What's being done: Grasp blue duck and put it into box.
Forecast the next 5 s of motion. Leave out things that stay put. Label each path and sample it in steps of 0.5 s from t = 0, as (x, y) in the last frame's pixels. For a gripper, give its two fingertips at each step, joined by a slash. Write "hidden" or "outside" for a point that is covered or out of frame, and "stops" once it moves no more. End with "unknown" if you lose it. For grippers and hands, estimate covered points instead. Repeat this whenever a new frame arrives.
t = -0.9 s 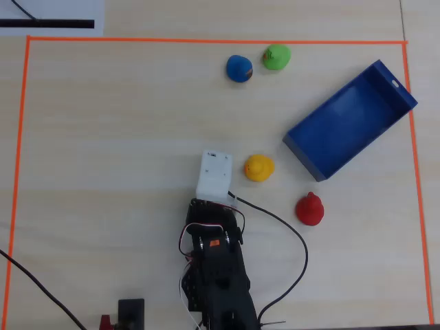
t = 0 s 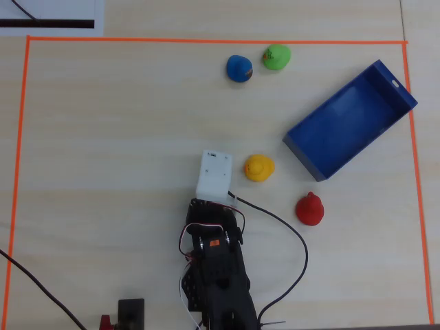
blue rubber duck: (239, 69) (239, 69) (239, 69) (239, 69) (239, 69) (239, 69) (239, 69) (239, 69) (253, 70) (321, 76) hidden
gripper: (206, 203)/(203, 203) (206, 203)/(203, 203) (206, 203)/(198, 201) (209, 202)/(181, 197) (250, 117)/(212, 104) (268, 72)/(231, 62) (272, 62)/(239, 51) (265, 64)/(233, 53) (260, 69)/(246, 64) (329, 68)/(325, 65) (364, 120)/(358, 114)

